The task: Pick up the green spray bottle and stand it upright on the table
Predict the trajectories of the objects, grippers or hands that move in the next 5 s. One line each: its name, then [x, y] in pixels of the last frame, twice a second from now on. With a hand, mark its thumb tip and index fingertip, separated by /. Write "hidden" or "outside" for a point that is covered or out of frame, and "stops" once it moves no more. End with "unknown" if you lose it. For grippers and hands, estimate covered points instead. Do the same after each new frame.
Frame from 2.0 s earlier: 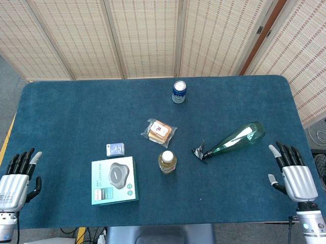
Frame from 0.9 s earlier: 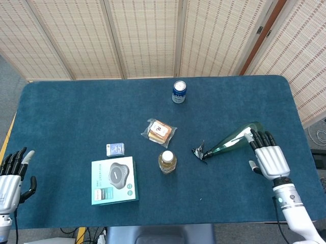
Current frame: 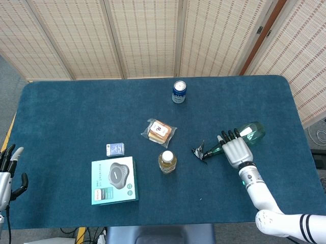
green spray bottle: [233, 141] [233, 141] [233, 141] [233, 141] [233, 141] [234, 142] [234, 147] [233, 143] [232, 136] [230, 132] [237, 133]
left robot hand: [24, 174]/[22, 148] [21, 175]/[18, 150] [20, 177]/[17, 152] [19, 179]/[16, 153] [20, 180]/[17, 155] [21, 180]/[18, 155] [20, 180]/[18, 155] [22, 178]/[21, 153] [27, 176]/[25, 151] [33, 176]/[34, 152] [37, 176]/[38, 152]
right robot hand: [224, 150]/[219, 136] [215, 152]/[210, 138] [213, 152]/[209, 140] [213, 152]/[209, 141] [213, 151]/[210, 143] [213, 151]/[211, 143] [213, 152]/[210, 143] [213, 150]/[209, 138] [217, 144]/[211, 128] [221, 140]/[216, 122] [231, 140]/[232, 120]

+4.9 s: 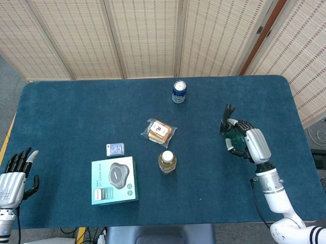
green spray bottle: [235, 133] [244, 134] [247, 135] [246, 137] [245, 137] [246, 138] [247, 139] [248, 139] [250, 140] [250, 139] [247, 137]
left robot hand: [36, 176]/[37, 151] [39, 177]/[41, 153] [42, 177]/[44, 153] [42, 178]/[44, 154] [41, 178]/[43, 154] [41, 179]/[44, 155] [42, 179]/[44, 155] stops
right robot hand: [228, 139]/[229, 120] [244, 141]/[244, 122] [251, 142]/[251, 123] [250, 141]/[250, 124] [249, 141]/[249, 124] [249, 143]/[249, 125] [251, 144]/[251, 127] [252, 144]/[253, 127] [254, 145]/[256, 126] [254, 145]/[258, 125] [251, 146]/[258, 124]

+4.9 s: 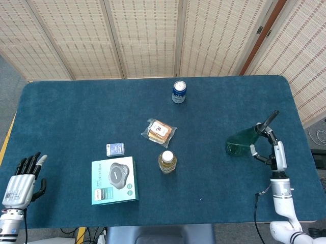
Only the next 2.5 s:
left robot hand: [44, 179]/[46, 156] [43, 180]/[45, 157] [45, 180]/[47, 156] [46, 179]/[49, 155] [49, 177]/[52, 153] [57, 178]/[61, 154]
right robot hand: [252, 146]/[258, 124] [250, 147]/[258, 123] [254, 150]/[262, 127] [261, 155]/[270, 131] [269, 166]/[275, 140] [285, 181]/[288, 154]

